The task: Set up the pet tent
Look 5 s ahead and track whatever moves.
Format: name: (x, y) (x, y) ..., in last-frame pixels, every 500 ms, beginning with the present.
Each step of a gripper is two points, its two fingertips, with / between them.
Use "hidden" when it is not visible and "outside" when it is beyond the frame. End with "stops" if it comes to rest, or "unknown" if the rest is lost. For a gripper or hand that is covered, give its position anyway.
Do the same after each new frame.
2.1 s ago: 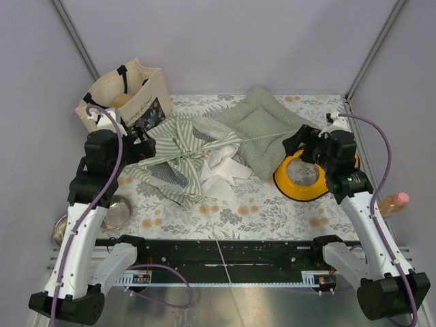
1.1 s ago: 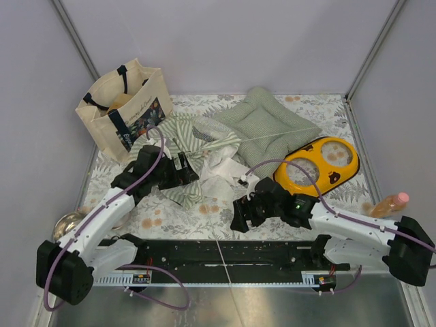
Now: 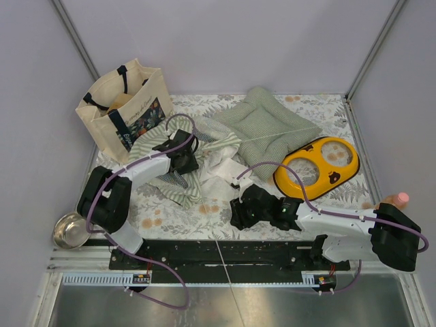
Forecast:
green striped pet tent: (188, 158) (189, 157) (190, 156) (193, 149) (197, 141) (199, 136) (199, 136) (198, 133) (198, 129) (199, 126) (200, 119)
thin white tent pole: (215, 234) (213, 234) (204, 232) (206, 224) (211, 215) (224, 208) (229, 202) (222, 194) (213, 191) (206, 191) (213, 183)
thin white tent pole: (228, 144) (228, 144) (230, 144) (233, 139) (235, 132) (236, 126) (236, 127) (235, 120) (234, 116) (232, 113) (232, 107)
green checked cushion: (267, 131) (267, 131) (268, 131) (271, 130) (274, 130) (277, 130) stops
robot's left gripper: (190, 170)/(196, 168) (188, 170)/(194, 169) (191, 169)/(191, 169) (203, 151)/(203, 151) (210, 144)/(211, 144) (216, 137)/(216, 137) (208, 138)/(226, 132) (193, 130)/(216, 123) (194, 170)/(212, 167) (214, 170)/(214, 170) (216, 158)/(217, 158)
robot's right gripper: (231, 223)/(238, 219) (232, 221)/(239, 217) (238, 219)/(246, 215) (244, 214)/(261, 207) (236, 220)/(253, 211) (216, 226)/(224, 221) (226, 222)/(226, 222) (219, 208)/(219, 208) (209, 197)/(209, 197) (206, 198)/(209, 197) (214, 226)/(225, 215)

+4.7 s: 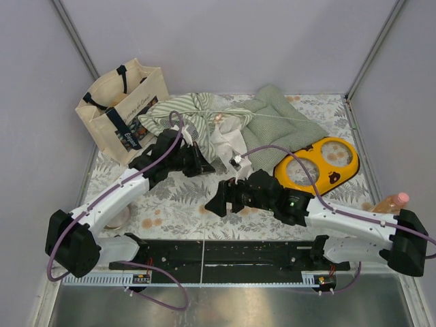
green striped pet tent: (199, 125) (201, 115) (201, 109) (200, 108) (200, 107) (200, 107) (199, 107) (199, 107) (196, 113) (196, 118) (193, 106)
thin white tent pole: (206, 189) (220, 177) (226, 167) (229, 156) (229, 153) (228, 152) (226, 150) (216, 141) (206, 125) (206, 121) (206, 126)
thin white tent pole: (232, 112) (231, 102) (230, 97) (230, 95) (230, 94) (230, 93) (230, 93) (230, 93) (231, 105) (232, 112) (242, 80)
robot's left gripper: (214, 169)/(214, 169) (221, 150)/(222, 150) (226, 140)/(228, 139) (200, 141)/(220, 138) (184, 150)/(200, 151) (187, 138)/(204, 140) (199, 135)/(201, 135) (198, 133)/(199, 133) (195, 136)/(196, 136) (195, 144)/(196, 144) (192, 131)/(193, 131)
robot's right gripper: (206, 206)/(220, 199) (217, 233)/(226, 224) (227, 229)/(227, 229) (229, 213)/(229, 213) (225, 204)/(225, 204) (225, 203)/(225, 203) (225, 203)/(225, 203) (205, 185)/(205, 185) (181, 157)/(181, 157) (182, 120)/(182, 120) (195, 179)/(195, 179)

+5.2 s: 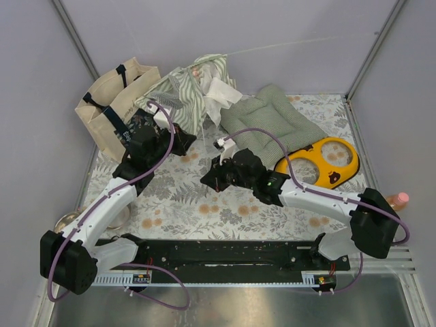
green striped pet tent: (191, 94) (193, 92) (199, 87) (200, 84) (201, 82) (203, 81) (208, 83) (215, 90) stops
thin white tent pole: (203, 128) (206, 102) (216, 90) (217, 87) (217, 85) (217, 83) (224, 86) (232, 91) stops
thin white tent pole: (251, 50) (237, 62) (244, 68) (245, 67) (245, 66) (246, 66) (251, 71) (256, 82) stops
robot's left gripper: (195, 136)/(195, 136) (196, 138)/(196, 139) (196, 138)/(196, 138) (195, 137)/(195, 137) (195, 139)/(195, 139) (195, 137)/(196, 137) (197, 144)/(197, 144) stops
robot's right gripper: (202, 179)/(202, 179) (190, 157)/(190, 157) (190, 132)/(190, 132) (191, 125)/(191, 125) (192, 120)/(192, 120) (190, 116)/(190, 116) (194, 120)/(201, 119) (194, 134)/(207, 133) (191, 146)/(199, 146) (188, 144)/(193, 144) (190, 143)/(190, 143)

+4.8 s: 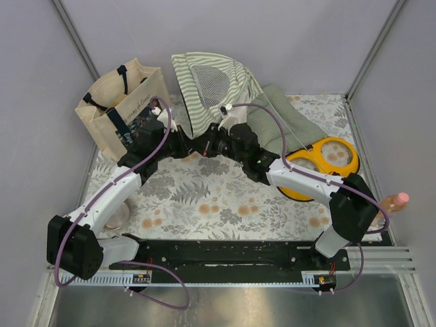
green striped pet tent: (215, 91) (220, 89) (221, 89) (228, 91) (226, 95) stops
thin white tent pole: (232, 93) (239, 92) (240, 92) (246, 91) (244, 93) stops
thin white tent pole: (258, 84) (263, 81) (264, 81) (270, 84) (268, 84) stops
robot's right gripper: (189, 143)/(189, 143) (196, 139)/(196, 139) (200, 140)/(200, 140) (202, 128)/(202, 128) stops

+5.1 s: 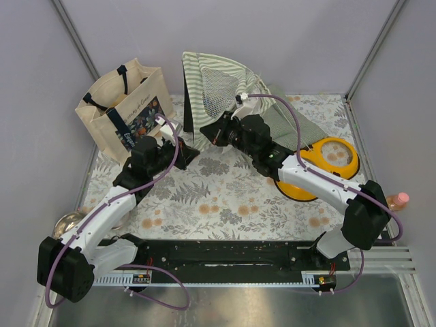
green striped pet tent: (224, 96) (223, 97) (224, 97) (225, 97) (227, 97) (227, 97) (224, 98) (222, 97) (217, 94) (215, 95) (219, 108)
thin white tent pole: (243, 94) (242, 94) (238, 93) (237, 93) (234, 92) (234, 92) (237, 95) (231, 91) (227, 89) (226, 91) (232, 104)
thin white tent pole: (265, 87) (264, 87) (264, 86) (265, 85) (267, 83) (266, 84) (262, 88) (264, 81) (261, 72) (259, 70) (260, 78)
robot's left gripper: (197, 151)/(198, 151) (197, 152)/(197, 152) (197, 152)/(198, 152) (198, 154)/(199, 154) (199, 153)/(200, 153) (199, 153)/(199, 153) (199, 155)/(200, 155) (198, 157)/(199, 157) (194, 158)/(197, 159) (168, 144)/(188, 152) (177, 126)/(199, 130)
robot's right gripper: (203, 127)/(203, 127) (203, 128)/(203, 128) (200, 131)/(200, 131) (197, 133)/(197, 133) (197, 135)/(197, 135) (195, 134)/(195, 134) (200, 131)/(208, 130) (201, 131)/(201, 131) (194, 135)/(194, 135) (201, 150)/(206, 148) (224, 165)/(244, 157)

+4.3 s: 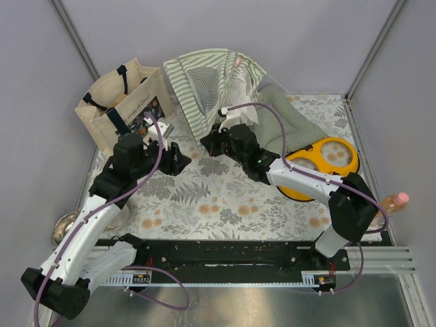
green striped pet tent: (214, 91) (218, 104) (222, 117) (226, 129) (219, 120) (213, 114) (212, 110) (221, 106) (217, 108) (214, 108) (213, 117)
thin white tent pole: (224, 87) (230, 100) (236, 113) (242, 126) (223, 114) (207, 106) (202, 99) (205, 94) (196, 94) (193, 95) (191, 103)
thin white tent pole: (258, 67) (260, 75) (261, 83) (262, 92) (261, 92) (262, 93) (272, 106) (285, 124) (274, 143) (268, 152) (264, 160)
robot's left gripper: (181, 153)/(191, 158) (165, 133)/(188, 137) (207, 112)/(226, 117) (246, 121)/(260, 125) (236, 117)/(236, 117) (204, 100)/(204, 100) (203, 98)/(203, 98) (200, 80)/(200, 80) (187, 90)/(187, 90) (183, 90)/(183, 90) (168, 79)/(186, 93)
robot's right gripper: (202, 140)/(202, 140) (211, 168)/(231, 160) (244, 180)/(265, 172) (263, 181)/(284, 177) (267, 176)/(290, 174) (273, 148)/(296, 140) (296, 142)/(322, 135) (292, 161)/(319, 156) (282, 173)/(308, 168) (268, 192)/(287, 184) (269, 193)/(269, 193)

